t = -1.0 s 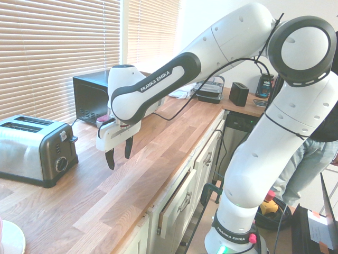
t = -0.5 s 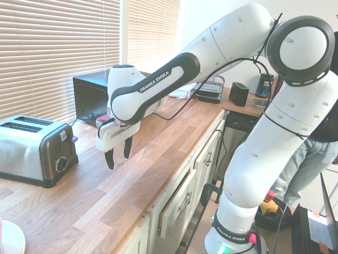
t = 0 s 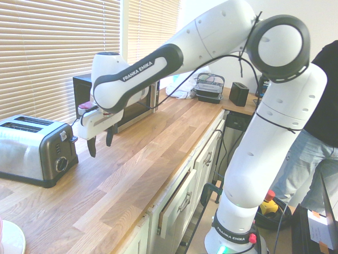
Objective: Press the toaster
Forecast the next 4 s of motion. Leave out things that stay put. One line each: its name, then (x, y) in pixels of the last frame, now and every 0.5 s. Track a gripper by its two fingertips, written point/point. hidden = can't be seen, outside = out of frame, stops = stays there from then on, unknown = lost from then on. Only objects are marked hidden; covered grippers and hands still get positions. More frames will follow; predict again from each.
robot gripper: (93, 157)/(108, 146) (77, 149)/(92, 137) (69, 141)/(85, 130) (68, 141)/(83, 130) (71, 139)/(80, 132) (73, 136)/(76, 135) (74, 138)/(76, 136) (73, 141)/(75, 139) (72, 145)/(74, 143)

